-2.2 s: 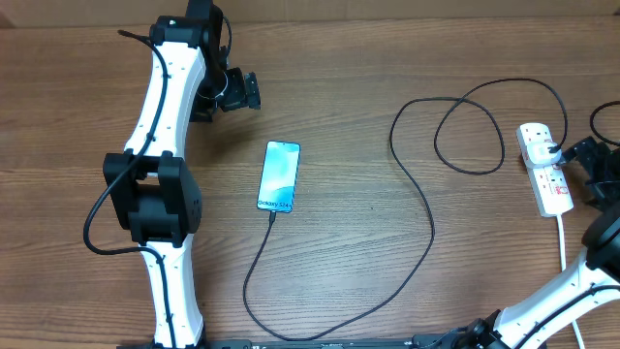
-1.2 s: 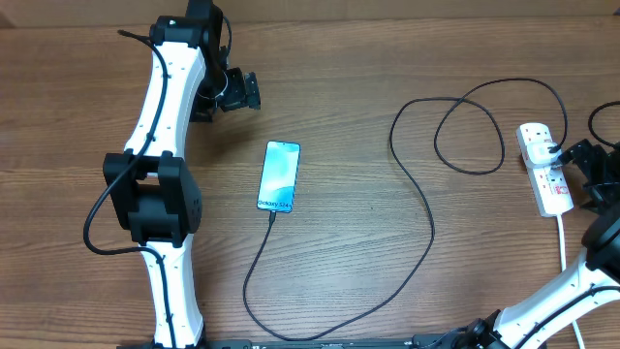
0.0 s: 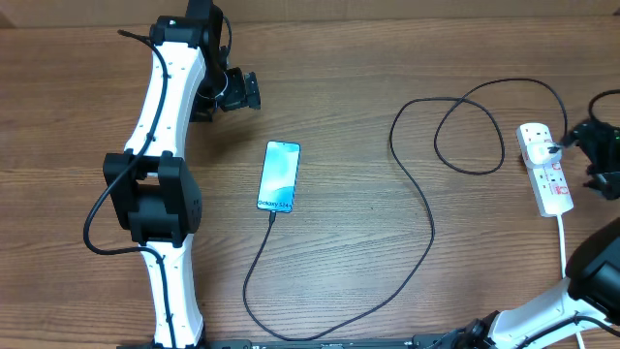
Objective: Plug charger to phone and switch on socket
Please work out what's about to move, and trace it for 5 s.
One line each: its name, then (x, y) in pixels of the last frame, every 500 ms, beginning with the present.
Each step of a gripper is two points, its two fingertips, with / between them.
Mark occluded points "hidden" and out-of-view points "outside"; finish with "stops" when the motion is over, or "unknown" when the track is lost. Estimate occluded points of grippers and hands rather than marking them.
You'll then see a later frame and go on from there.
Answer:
robot's left gripper: (213, 119)/(256, 107) (213, 119)/(256, 107) (213, 119)/(256, 107) (213, 119)/(256, 107) (215, 118)/(258, 106) (249, 84)/(305, 82) (248, 90)/(309, 93) (231, 117)/(292, 122) (248, 106)/(304, 111) (263, 132)/(310, 142) (224, 192)/(266, 197)

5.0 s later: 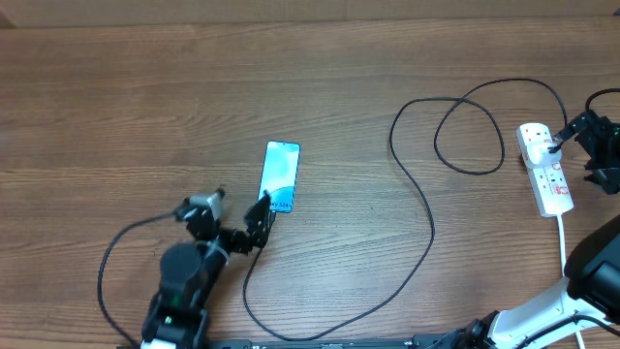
robot's left gripper: (224, 192)/(266, 197) (202, 218)/(244, 215) (180, 205)/(229, 206) stops
robot's right gripper: (558, 139)/(589, 176) (558, 139)/(589, 176) (558, 139)/(589, 176) (558, 139)/(589, 176) (558, 139)/(589, 176) (558, 139)/(589, 176) (561, 135)/(593, 172) (510, 94)/(554, 121) (451, 95)/(498, 112) (442, 107)/(491, 116) (413, 170)/(455, 174)

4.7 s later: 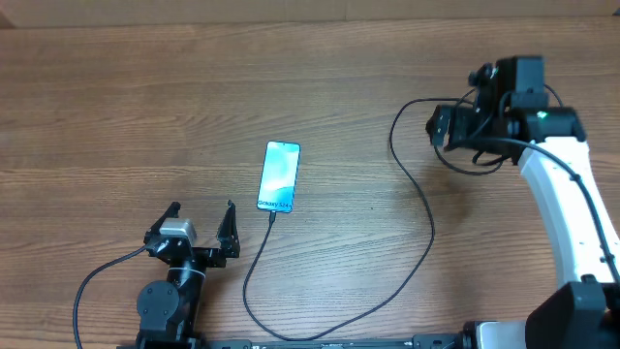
robot's right gripper: (429, 130)/(475, 135) (403, 192)/(443, 194) (405, 184)/(445, 185) (407, 207)/(448, 206) (409, 219)/(449, 218) (410, 224)/(451, 224) (413, 225)/(454, 224) (415, 217)/(457, 214) (421, 205)/(466, 200) (430, 200)/(477, 192) (430, 200)/(478, 192)

